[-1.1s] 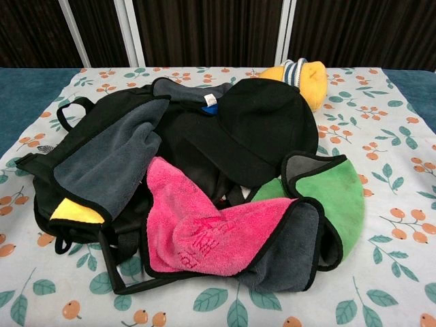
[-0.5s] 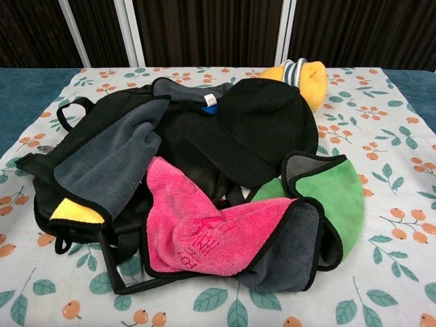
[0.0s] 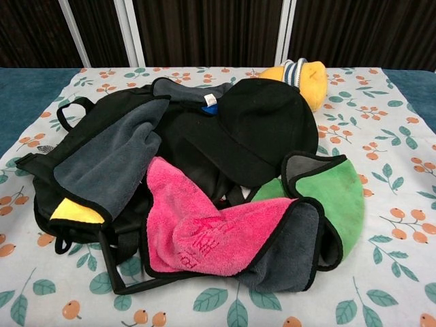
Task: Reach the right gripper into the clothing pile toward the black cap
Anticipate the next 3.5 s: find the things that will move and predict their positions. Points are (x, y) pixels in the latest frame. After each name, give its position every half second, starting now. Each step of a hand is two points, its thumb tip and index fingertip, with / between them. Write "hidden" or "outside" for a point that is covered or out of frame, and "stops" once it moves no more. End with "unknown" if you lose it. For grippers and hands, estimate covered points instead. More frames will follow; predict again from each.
black cap: (259, 131) (259, 131) (259, 131) (259, 131) (258, 135) (259, 144) (270, 137) (292, 104)
five-fingered robot hand: outside outside (375, 91)/(340, 19) (311, 104)/(279, 44) (289, 124)/(259, 71) (284, 128)/(257, 83) (297, 114)/(274, 84) (322, 75)/(294, 45)

